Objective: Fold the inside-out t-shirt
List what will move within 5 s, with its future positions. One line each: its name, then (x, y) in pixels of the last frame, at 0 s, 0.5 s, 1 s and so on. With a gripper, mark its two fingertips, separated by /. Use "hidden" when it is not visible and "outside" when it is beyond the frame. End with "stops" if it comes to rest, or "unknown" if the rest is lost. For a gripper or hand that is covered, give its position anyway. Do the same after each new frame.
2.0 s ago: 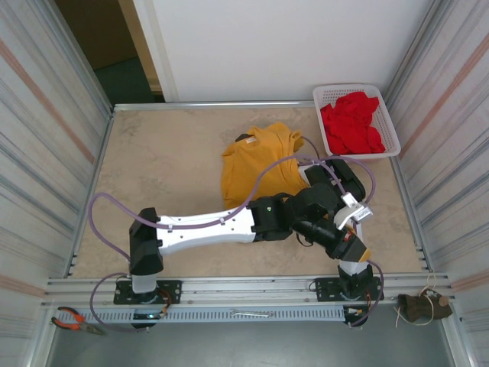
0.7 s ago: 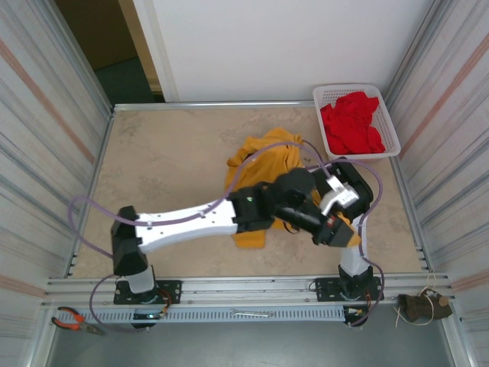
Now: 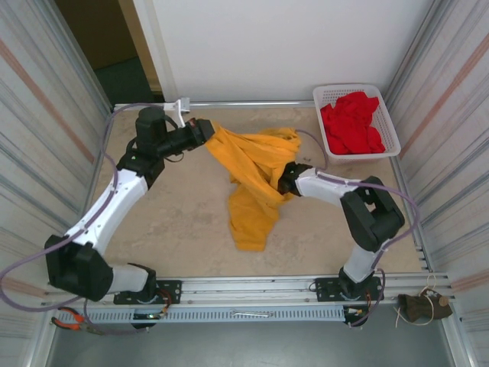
orange t-shirt: (255, 174) (258, 172) (257, 163) (252, 165) (247, 168) (242, 171) (248, 161) (254, 152) (260, 143) (259, 140) (258, 136)
robot's left gripper: (218, 127)/(218, 127) (199, 131)/(206, 124) (214, 144)/(226, 146) (230, 139)/(239, 143) (227, 120)/(227, 120) (219, 127)/(219, 127) (204, 148)/(216, 144) (229, 163)/(244, 165) (263, 175)/(279, 178) (240, 169)/(257, 172) (263, 167)/(264, 167)
robot's right gripper: (241, 167)/(241, 167) (243, 168)/(243, 168) (251, 168)/(251, 168) (249, 173)/(249, 173) (250, 190)/(251, 190) (245, 182)/(245, 182) (259, 125)/(259, 125) (256, 127)/(256, 128) (252, 126)/(252, 126) (256, 114)/(256, 114) (251, 119)/(251, 119)

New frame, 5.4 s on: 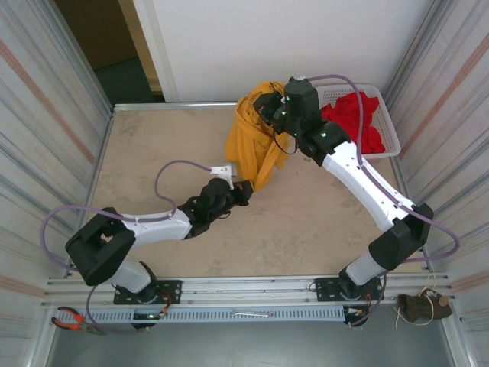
orange t-shirt: (258, 134) (278, 151) (287, 144) (275, 149) (264, 155) (258, 160) (257, 161) (241, 159) (239, 159) (245, 133) (250, 115)
robot's left gripper: (251, 184)/(252, 184) (208, 178)/(216, 175) (194, 152)/(216, 150) (188, 138)/(206, 133) (207, 157)/(220, 148) (222, 157)/(227, 153) (216, 127)/(217, 127) (217, 100)/(217, 100) (217, 108)/(217, 108) (193, 67)/(193, 67) (196, 63)/(196, 63)
robot's right gripper: (257, 101)/(258, 101) (290, 97)/(290, 98) (265, 82)/(265, 82) (258, 107)/(258, 107) (256, 106)/(256, 106) (255, 111)/(255, 111) (266, 117)/(268, 120) (284, 144)/(305, 151) (248, 136)/(272, 134) (272, 82)/(273, 82) (288, 103)/(288, 103)

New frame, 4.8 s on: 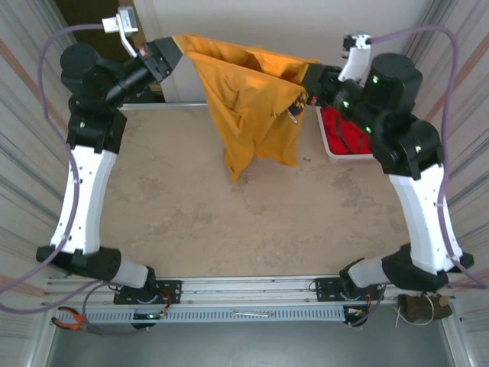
orange t-shirt: (252, 98) (247, 137) (243, 165) (251, 115) (247, 136) (239, 118) (242, 121) (250, 175) (253, 181) stops
robot's left gripper: (184, 40)/(185, 40) (206, 69)/(207, 68) (228, 124)/(229, 124) (186, 43)/(186, 43) (185, 42)/(185, 41) (186, 14)/(186, 13) (198, 135)/(198, 134) (244, 147)/(244, 147) (268, 162)/(281, 160) (198, 199)/(216, 196) (208, 195)/(215, 194)
robot's right gripper: (305, 67)/(305, 67) (288, 116)/(288, 116) (276, 176)/(276, 176) (309, 80)/(309, 80) (294, 78)/(294, 78) (277, 54)/(277, 54) (255, 178)/(255, 178) (279, 195)/(280, 195) (310, 200)/(326, 209) (251, 192)/(273, 193) (277, 212)/(278, 212)

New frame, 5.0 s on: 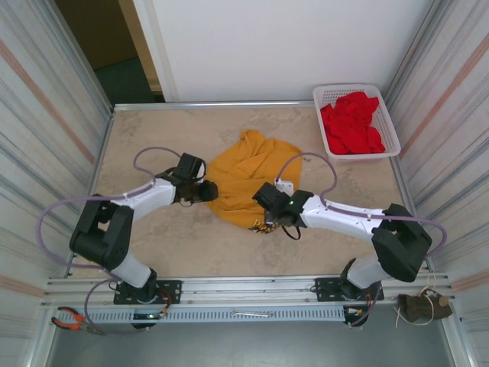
orange t-shirt: (254, 180) (256, 181) (252, 188) (251, 189) (251, 188) (251, 188) (251, 188) (252, 189) (255, 193) (255, 193) (249, 193)
robot's left gripper: (208, 195)/(216, 194) (217, 178)/(218, 178) (227, 184)/(227, 184) (223, 183)/(224, 183) (210, 178)/(218, 176) (226, 194)/(242, 196) (237, 194)/(253, 199) (238, 178)/(239, 178) (237, 183)/(237, 183) (237, 182)/(238, 182) (221, 179)/(221, 179)
robot's right gripper: (277, 212)/(278, 212) (288, 202)/(309, 206) (230, 198)/(248, 193) (243, 190)/(243, 190) (264, 186)/(264, 186) (264, 188)/(264, 188) (264, 188)/(264, 188) (275, 180)/(279, 180) (258, 194)/(279, 192) (244, 183)/(266, 183) (250, 186)/(250, 186)

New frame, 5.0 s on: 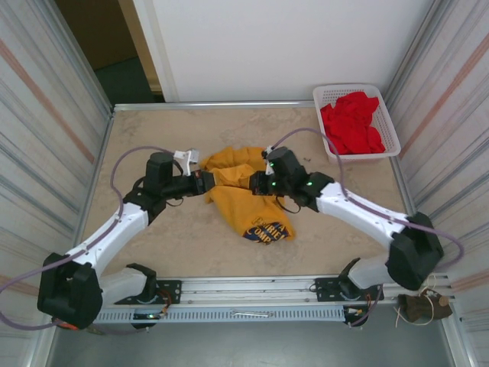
robot's left gripper: (219, 180)/(219, 180) (223, 193)/(233, 191) (216, 179)/(222, 180) (244, 184)/(249, 185) (252, 185)/(255, 186) (239, 160)/(240, 160) (236, 151)/(236, 151) (236, 151)/(236, 151) (225, 146)/(225, 145) (223, 165)/(230, 164) (232, 181)/(242, 182)
robot's right gripper: (250, 182)/(250, 182) (240, 180)/(240, 180) (256, 173)/(256, 174) (255, 175)/(255, 175) (254, 177)/(254, 177) (259, 173)/(267, 176) (263, 175)/(276, 176) (243, 179)/(254, 178) (248, 181)/(248, 181) (257, 181)/(257, 181) (256, 181)/(257, 181)

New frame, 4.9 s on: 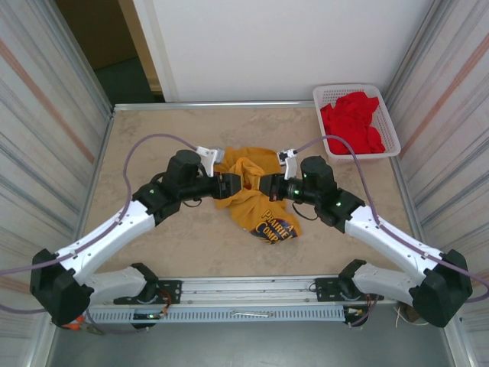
robot's left gripper: (233, 180)/(243, 182) (233, 183)/(244, 184) (237, 174)/(237, 174) (231, 148)/(231, 148) (232, 143)/(232, 143) (231, 143)/(231, 143) (219, 151)/(219, 151) (212, 160)/(220, 155) (225, 173)/(235, 170) (234, 170)/(234, 170) (228, 153)/(228, 153)
robot's right gripper: (256, 180)/(256, 180) (255, 183)/(255, 183) (257, 187)/(257, 187) (268, 177)/(276, 179) (265, 172)/(277, 172) (250, 161)/(261, 161) (254, 171)/(254, 170) (250, 171)/(250, 171) (251, 168)/(251, 168) (253, 167)/(253, 167) (270, 167)/(281, 171)

